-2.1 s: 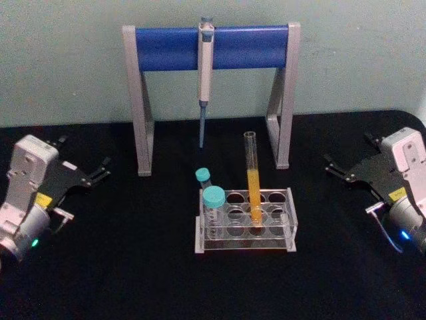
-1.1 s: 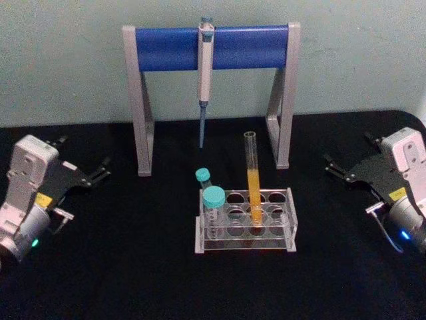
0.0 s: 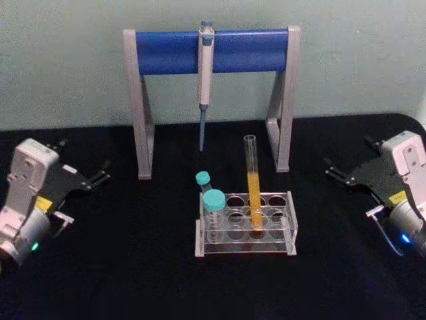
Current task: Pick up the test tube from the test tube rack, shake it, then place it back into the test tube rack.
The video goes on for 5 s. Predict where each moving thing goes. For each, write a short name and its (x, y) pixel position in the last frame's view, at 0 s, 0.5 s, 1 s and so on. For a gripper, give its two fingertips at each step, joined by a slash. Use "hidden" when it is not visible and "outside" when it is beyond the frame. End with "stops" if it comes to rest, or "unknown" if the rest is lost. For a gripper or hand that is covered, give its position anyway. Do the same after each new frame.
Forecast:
robot's right gripper: (331, 163)/(368, 142) (324, 162)/(360, 143) (312, 173)/(347, 153) (295, 182)/(327, 161) (272, 189)/(304, 167) (254, 190)/(285, 168) (242, 190)/(273, 168) (239, 189)/(269, 168) (234, 186)/(264, 164) (234, 186)/(264, 164) (237, 183)/(261, 166)

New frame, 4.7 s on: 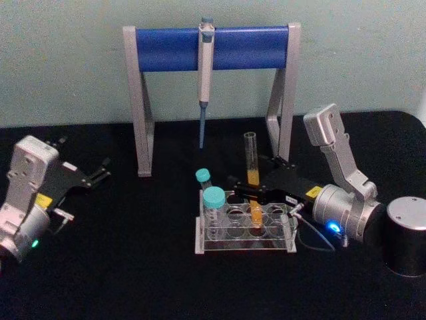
glass test tube with orange liquid: (254, 181) (254, 181) (254, 182) (254, 183) (256, 181) (258, 174) (258, 164) (259, 152) (261, 145) stops
robot's right gripper: (234, 185)/(264, 164) (240, 181)/(258, 168) (246, 177)/(254, 172) (246, 178)/(253, 173) (247, 178)/(254, 172) (249, 172)/(256, 166) (249, 162)/(257, 156) (249, 150)/(257, 144) (252, 142)/(260, 135) (252, 142)/(260, 135) (243, 139)/(251, 132)

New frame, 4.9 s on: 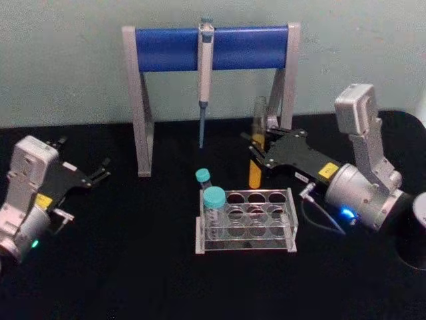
glass test tube with orange liquid: (258, 143) (267, 139) (277, 136) (286, 132) (261, 132) (245, 129) (267, 123) (279, 130) (259, 136) (246, 122) (265, 115)
robot's right gripper: (247, 141)/(255, 134) (245, 125)/(253, 119) (273, 116)/(281, 111) (276, 130)/(284, 124) (245, 140)/(252, 133) (233, 122)/(241, 115) (258, 117)/(266, 111) (276, 127)/(284, 121) (247, 141)/(254, 134) (231, 120)/(239, 113) (259, 111)/(267, 106)

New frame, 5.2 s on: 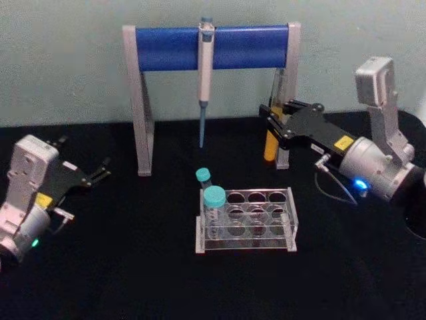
glass test tube with orange liquid: (276, 115) (274, 132) (270, 137) (273, 139) (281, 149) (289, 156) (292, 159) (291, 161) (288, 161) (286, 162) (285, 168)
robot's right gripper: (266, 114)/(273, 108) (262, 133)/(269, 127) (259, 136)/(266, 129) (262, 136)/(269, 129) (271, 143)/(278, 136) (279, 153)/(286, 145) (283, 154)/(290, 147) (280, 159)/(287, 152) (279, 157)/(286, 150) (276, 161)/(283, 154) (275, 167)/(281, 160)

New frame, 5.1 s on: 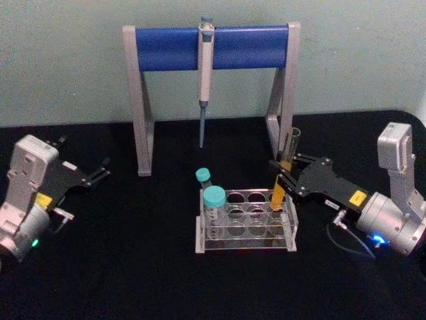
glass test tube with orange liquid: (285, 169) (284, 175) (283, 180) (283, 182) (283, 186) (283, 187) (282, 185) (279, 181) stops
robot's right gripper: (275, 169)/(281, 162) (274, 174)/(280, 167) (273, 179)/(279, 172) (273, 181)/(279, 174) (273, 184)/(279, 177) (273, 185)/(279, 178) (269, 187)/(281, 173) (263, 194)/(287, 168) (267, 185)/(294, 158) (282, 164)/(314, 138) (309, 157)/(344, 139)

